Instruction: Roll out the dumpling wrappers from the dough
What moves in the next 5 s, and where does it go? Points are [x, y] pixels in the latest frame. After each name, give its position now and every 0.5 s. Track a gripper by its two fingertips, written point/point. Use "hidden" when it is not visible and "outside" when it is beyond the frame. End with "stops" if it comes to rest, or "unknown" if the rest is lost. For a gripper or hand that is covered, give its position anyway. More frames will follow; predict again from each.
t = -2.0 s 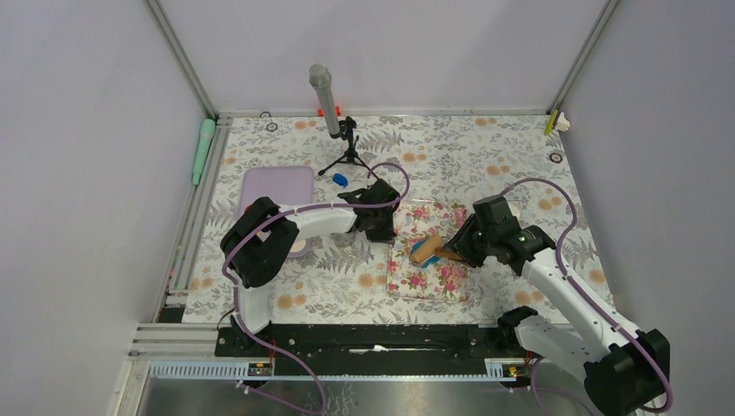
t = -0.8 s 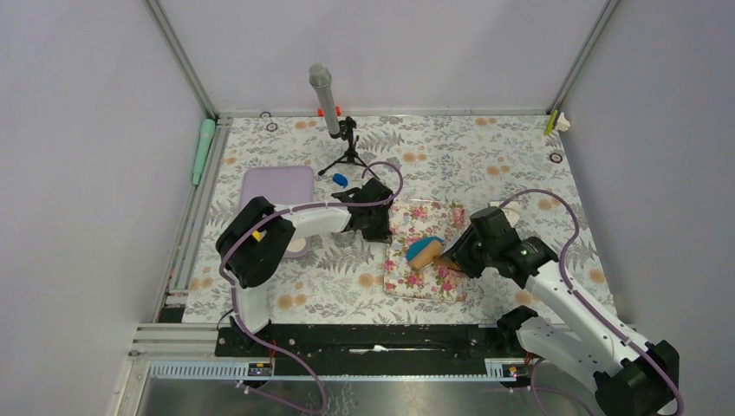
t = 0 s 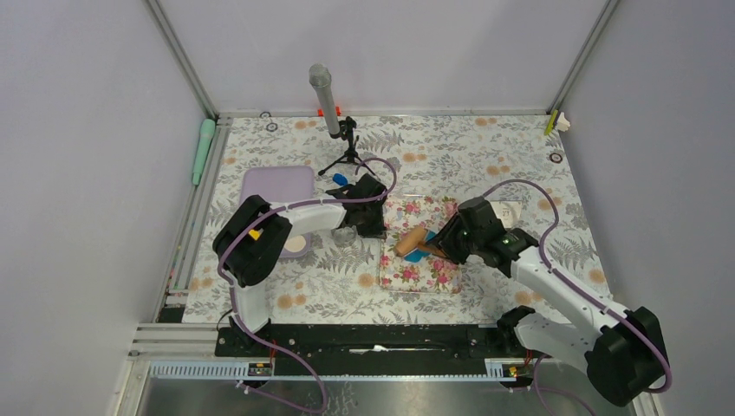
wooden roller: [418, 244] [433, 256] [434, 253] [432, 248] [427, 243] [422, 240] [425, 243] [428, 247] [418, 238] [428, 246] [425, 244]
robot's right gripper: [428, 248]/[435, 254] [443, 257]/[450, 263] [436, 246]/[443, 251] [439, 241]/[447, 246] [435, 242]/[443, 248] [434, 242]/[441, 248] [431, 241]/[438, 247] [441, 251]/[448, 257] [429, 239]/[436, 244] [439, 247]/[447, 253] [436, 246]/[443, 251]

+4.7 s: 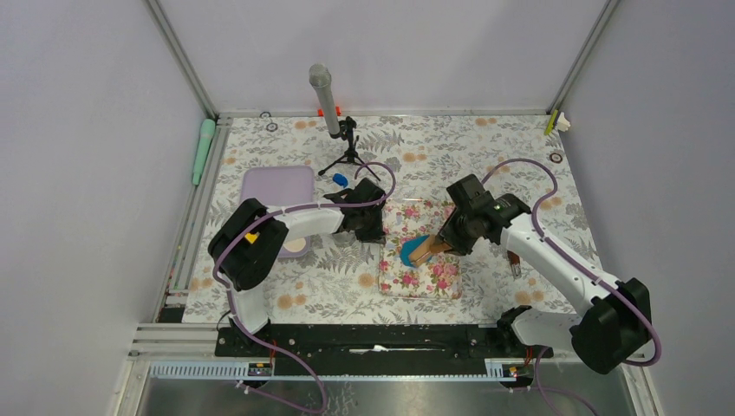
wooden roller: [428, 247] [422, 241] [409, 229] [417, 233] [427, 249] [425, 251] [419, 246] [410, 243] [405, 242] [408, 246] [410, 247]
robot's right gripper: [438, 245]/[446, 251] [430, 244]/[438, 250] [422, 236]/[429, 242] [419, 225]/[426, 231] [438, 252]/[446, 257] [434, 252]/[442, 258] [425, 241]/[433, 246] [414, 240]/[422, 244] [414, 244]/[422, 248] [417, 247]/[425, 251] [420, 250]/[428, 254]

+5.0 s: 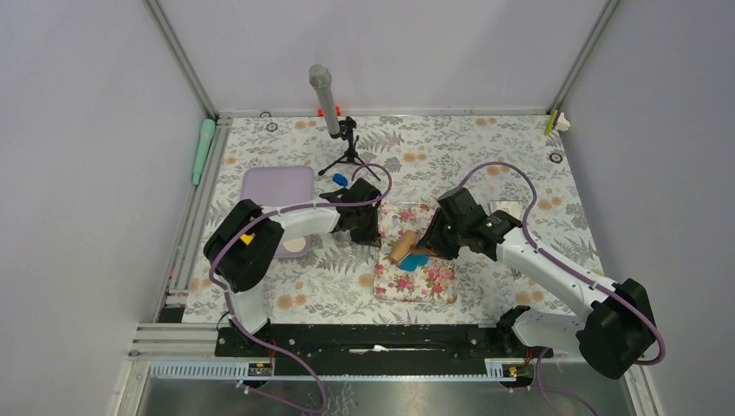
wooden roller: [410, 247] [412, 249] [415, 251] [419, 254] [423, 254] [427, 241] [412, 239] stops
robot's right gripper: [420, 251]/[428, 255] [422, 251]/[430, 255] [424, 253]/[433, 257] [429, 257]/[438, 261] [433, 259]/[442, 263] [435, 234]/[445, 238] [417, 233]/[426, 237] [428, 245]/[436, 250] [421, 239]/[429, 244] [426, 243]/[434, 248] [420, 238]/[428, 243]

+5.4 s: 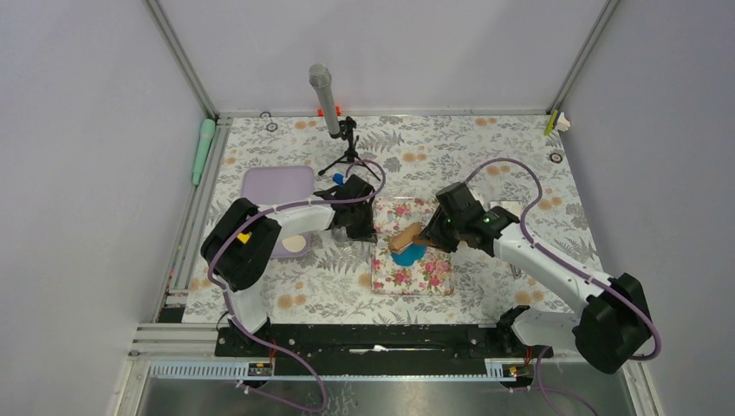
wooden roller: [411, 238] [414, 240] [415, 241] [413, 237] [408, 232] [403, 227] [400, 223] [399, 221] [397, 219] [412, 228] [432, 248]
floral tray: [412, 246] [411, 246] [410, 245] [406, 240] [404, 237] [403, 235] [402, 232] [402, 230] [402, 230] [407, 239] [413, 252]
blue dough: [409, 249] [408, 249] [407, 248] [402, 243] [399, 240] [398, 237] [396, 235] [395, 233] [396, 233] [402, 242] [410, 254]
robot's right gripper: [422, 239]/[430, 244] [417, 236]/[425, 241] [431, 246]/[439, 251] [422, 238]/[430, 243] [419, 236]/[427, 240] [414, 231]/[422, 235] [410, 227]/[418, 232] [408, 225]/[416, 229] [406, 222]/[414, 226] [411, 218]/[420, 221] [444, 239]/[454, 242]

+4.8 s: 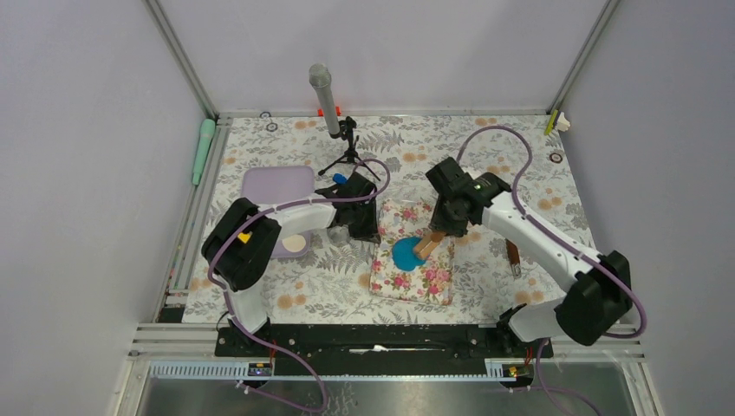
wooden roller: [432, 241] [433, 261] [412, 250] [402, 249] [399, 245] [392, 238] [409, 240] [419, 242] [414, 233] [414, 230] [425, 238]
robot's right gripper: [436, 229]/[445, 232] [441, 248]/[450, 251] [420, 243]/[429, 246] [410, 242]/[419, 245] [407, 240]/[416, 243] [401, 234]/[410, 237] [408, 232]/[417, 235] [430, 234]/[438, 238] [424, 226]/[432, 230] [425, 220]/[433, 224] [439, 244]/[447, 249]

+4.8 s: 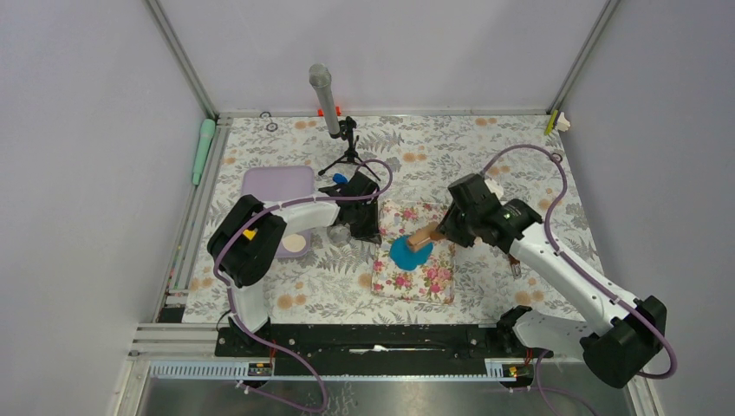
wooden roller: [426, 236] [423, 244] [412, 228] [417, 238] [420, 243] [422, 249] [425, 255] [428, 258] [429, 262] [424, 249] [422, 246]
robot's right gripper: [438, 230]/[446, 235] [435, 239]/[443, 245] [420, 229]/[428, 234] [420, 247]/[428, 252] [423, 256]/[430, 262] [427, 262]/[434, 268] [430, 265]/[438, 270] [433, 267]/[441, 272] [446, 274]/[455, 279] [423, 243]/[433, 246] [430, 248]/[438, 252]

